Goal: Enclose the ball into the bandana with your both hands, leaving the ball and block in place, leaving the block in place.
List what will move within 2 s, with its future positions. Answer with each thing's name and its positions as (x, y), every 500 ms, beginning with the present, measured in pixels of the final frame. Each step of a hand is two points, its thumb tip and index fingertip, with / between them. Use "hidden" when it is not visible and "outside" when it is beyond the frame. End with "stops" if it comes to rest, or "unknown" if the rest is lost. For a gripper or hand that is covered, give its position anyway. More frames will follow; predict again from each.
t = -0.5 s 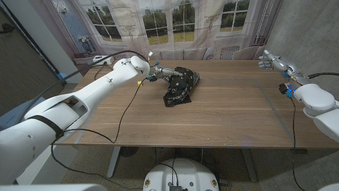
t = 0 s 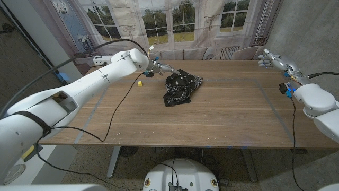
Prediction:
left robot hand: (175, 72)/(181, 74) (171, 56)/(176, 60) (166, 42)/(172, 46) (160, 36)/(165, 40) (154, 32)/(159, 35)
right robot hand: (264, 49)/(258, 57) (263, 49)/(256, 56) (260, 48)/(253, 54) (261, 47)/(252, 52) (264, 45)/(252, 50)

